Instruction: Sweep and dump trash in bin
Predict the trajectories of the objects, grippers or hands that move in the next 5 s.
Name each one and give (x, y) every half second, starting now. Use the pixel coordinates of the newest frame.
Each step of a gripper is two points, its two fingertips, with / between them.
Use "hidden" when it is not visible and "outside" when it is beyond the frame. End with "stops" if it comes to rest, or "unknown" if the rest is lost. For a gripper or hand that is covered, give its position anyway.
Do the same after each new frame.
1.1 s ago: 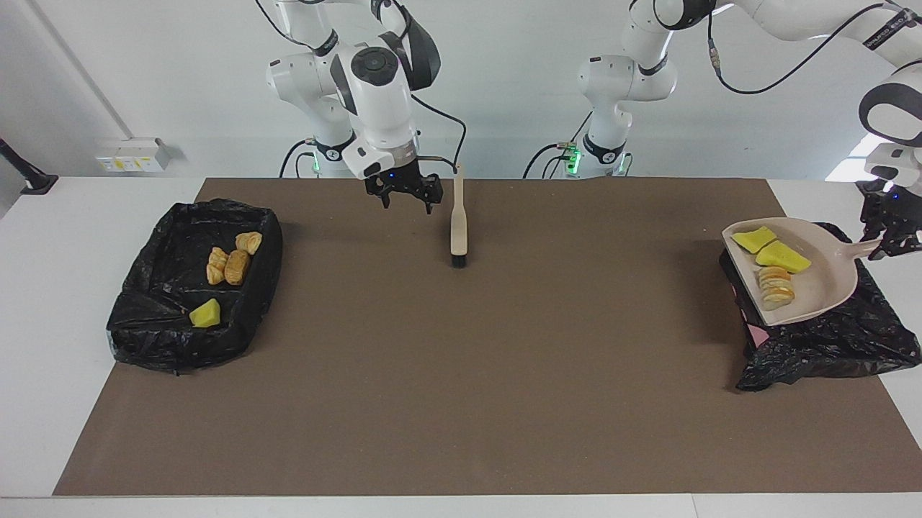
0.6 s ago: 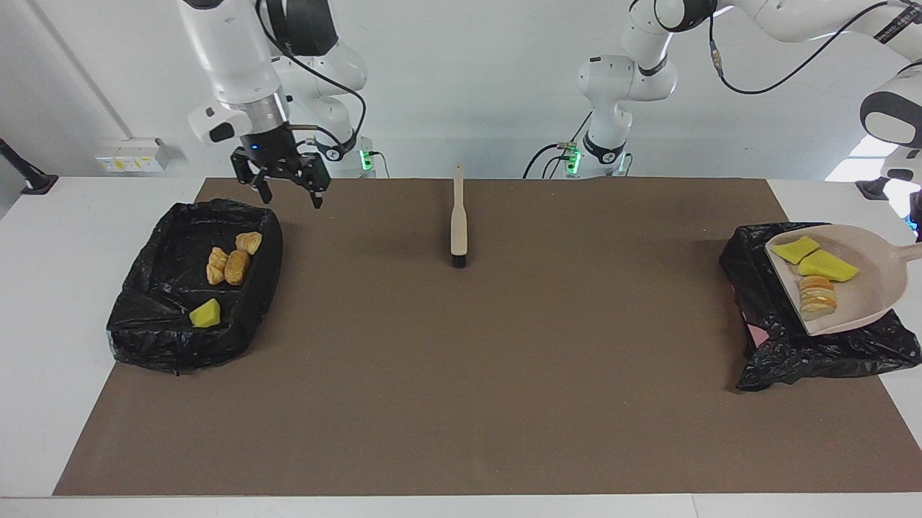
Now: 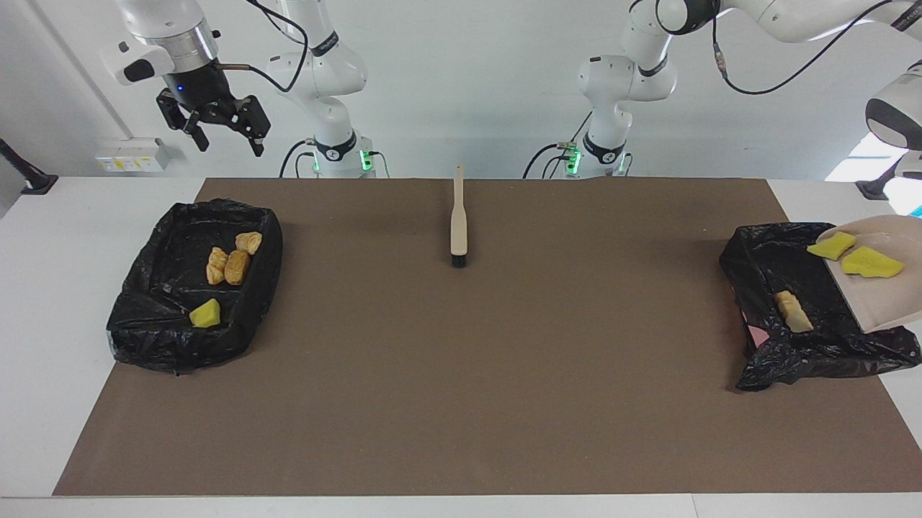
beige dustpan: (893, 270) (915, 265) (907, 260) (852, 270) (754, 278) (652, 286) (568, 289) (505, 301) (482, 326) (471, 338) (465, 341)
yellow sponge piece: (833, 245) (830, 276) (827, 277) (825, 275) hidden (825, 275) stops
yellow and green sponge piece: (872, 262) (869, 269) (836, 294) (820, 304) hidden (820, 304) stops
robot's left gripper: outside outside outside outside (821, 223)/(832, 235) (701, 234)/(712, 244) (602, 229)/(615, 236) (528, 241)/(541, 246) (488, 267)/(502, 270) (469, 285)/(482, 287) (456, 285)/(492, 289)

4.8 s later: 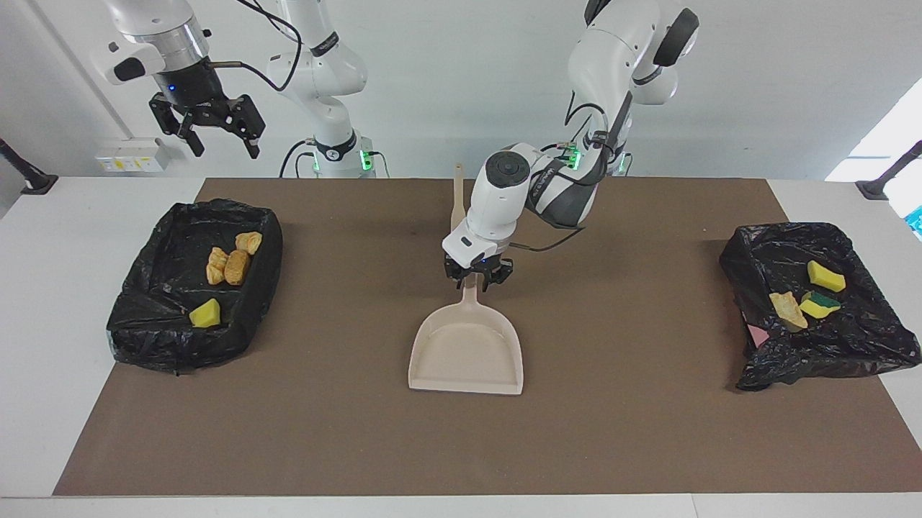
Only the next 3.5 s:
robot's left gripper: (459, 287)/(482, 289) (482, 287)/(523, 287) (545, 299)/(590, 300) (627, 294)/(677, 300) (698, 268)/(750, 272) (717, 221)/(768, 222) (714, 193)/(764, 192) (710, 192)/(759, 192)

